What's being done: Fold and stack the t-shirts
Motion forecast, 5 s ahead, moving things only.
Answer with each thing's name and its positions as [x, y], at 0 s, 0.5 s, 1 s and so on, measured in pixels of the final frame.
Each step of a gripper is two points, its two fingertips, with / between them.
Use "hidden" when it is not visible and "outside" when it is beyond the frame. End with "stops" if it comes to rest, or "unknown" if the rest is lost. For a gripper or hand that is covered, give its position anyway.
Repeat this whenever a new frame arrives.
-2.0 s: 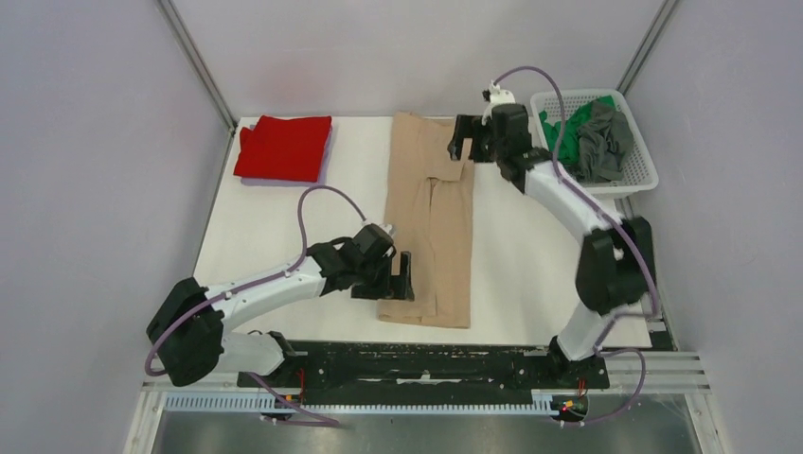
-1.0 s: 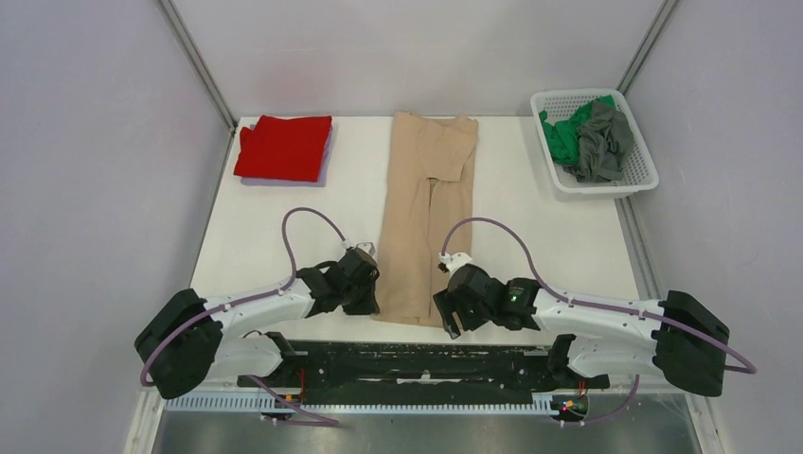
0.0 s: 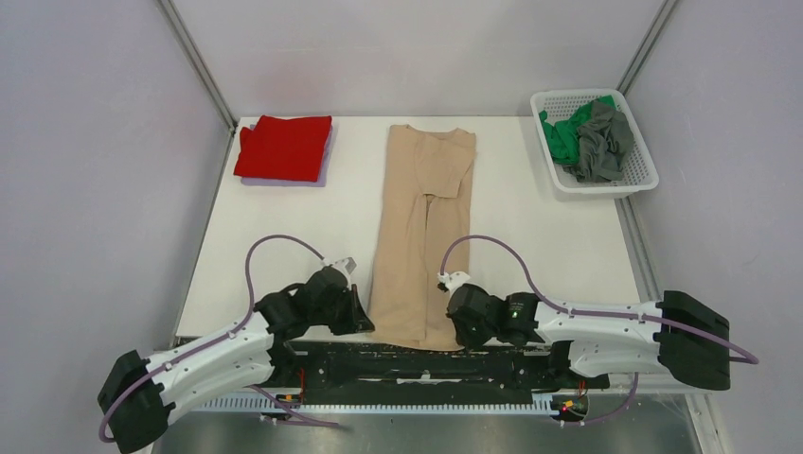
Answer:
tan t-shirt: [424, 237] [425, 208] [425, 198] stops
robot's left gripper: [372, 327]/[372, 327] [390, 255]/[390, 255] [391, 210]/[391, 210] [390, 203]/[391, 203] [367, 193]/[397, 183] [347, 242]/[378, 231] [347, 253]/[377, 241] [369, 253]/[384, 246] [384, 254]/[384, 254] stops
robot's right gripper: [458, 340]/[458, 340] [451, 266]/[452, 266] [455, 224]/[455, 224] [454, 217]/[456, 217] [447, 199]/[480, 198] [425, 230]/[452, 224] [429, 197]/[457, 194] [458, 222]/[489, 220] [465, 244]/[493, 243] [460, 263]/[473, 262] [464, 261]/[464, 261]

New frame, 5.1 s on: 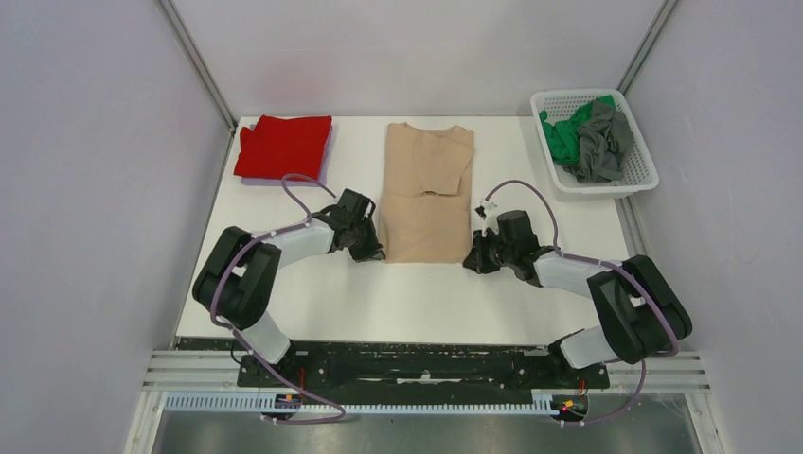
tan t-shirt: [428, 194] [419, 228] [411, 230] [413, 220] [413, 213] [414, 206] [415, 206] [415, 206] [416, 209] [419, 243] [422, 243]
robot's left gripper: [384, 257]/[384, 257] [363, 288]/[363, 288] [351, 283]/[351, 283] [358, 222]/[358, 222] [366, 182]/[366, 182] [374, 167]/[374, 167] [367, 175]/[392, 159] [385, 189]/[409, 173] [378, 224]/[402, 208] [373, 267]/[400, 256] [355, 237]/[384, 225]
robot's right gripper: [463, 264]/[464, 264] [455, 306]/[455, 306] [452, 292]/[452, 292] [462, 237]/[462, 237] [464, 200]/[464, 200] [465, 182]/[465, 182] [456, 176]/[479, 174] [429, 203]/[442, 197] [427, 241]/[443, 236] [440, 280]/[459, 269] [464, 229]/[494, 223]

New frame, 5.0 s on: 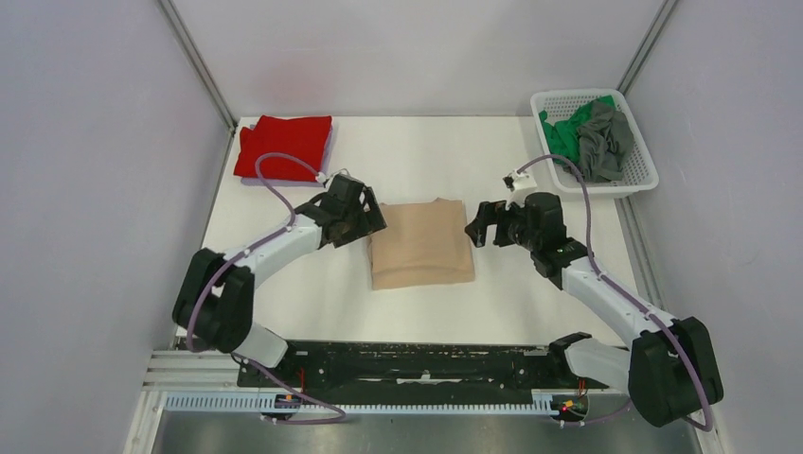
tan t-shirt: [422, 243] [422, 242] [387, 210] [349, 170] [311, 139] [305, 131] [296, 135] [289, 140] [282, 140] stops
robot's left gripper: [355, 237]/[384, 225] [379, 232]/[382, 231] [360, 188]/[360, 188] [321, 135]/[321, 135] [297, 103]/[297, 103] [292, 94]/[292, 94] [273, 91]/[273, 91] [259, 115]/[259, 115] [251, 119]/[251, 119] [242, 121]/[242, 121] [221, 123]/[250, 120]
robot's right gripper: [465, 229]/[495, 222] [480, 230]/[512, 227] [491, 223]/[525, 220] [503, 221]/[539, 219] stops

